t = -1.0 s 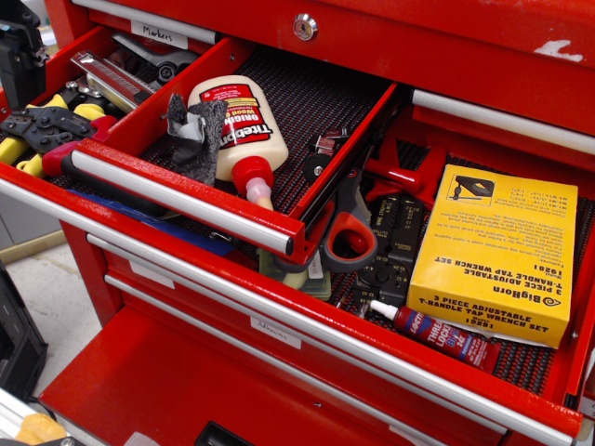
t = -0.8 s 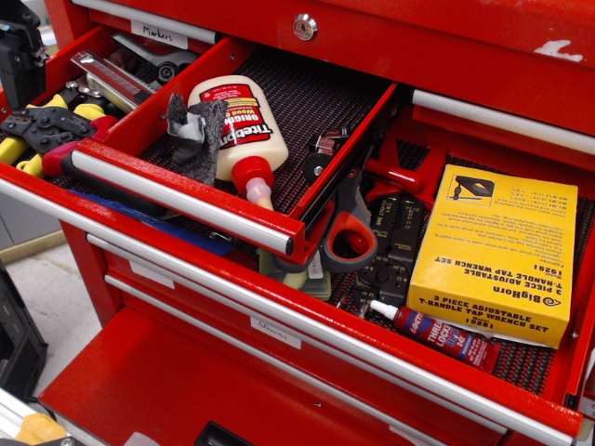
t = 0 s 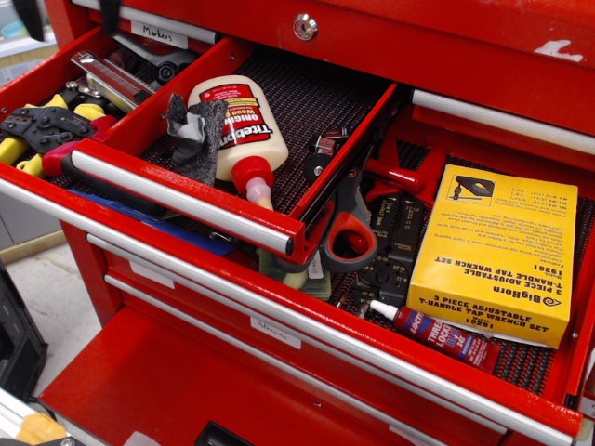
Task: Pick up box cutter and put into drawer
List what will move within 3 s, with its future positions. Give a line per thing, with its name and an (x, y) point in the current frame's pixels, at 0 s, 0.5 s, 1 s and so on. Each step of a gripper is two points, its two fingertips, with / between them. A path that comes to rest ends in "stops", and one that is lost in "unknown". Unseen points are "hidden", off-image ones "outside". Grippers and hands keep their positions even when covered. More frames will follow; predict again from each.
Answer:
silver box cutter: (118, 85) (118, 85) (118, 87) (125, 87) (96, 71) (147, 50) (198, 29)
black robot gripper: (39, 40)/(111, 33) (64, 82)/(125, 67) (92, 110)/(149, 92) (106, 109)/(153, 90) (70, 65)/(115, 59) (112, 40)/(152, 30) (155, 15)/(189, 0)

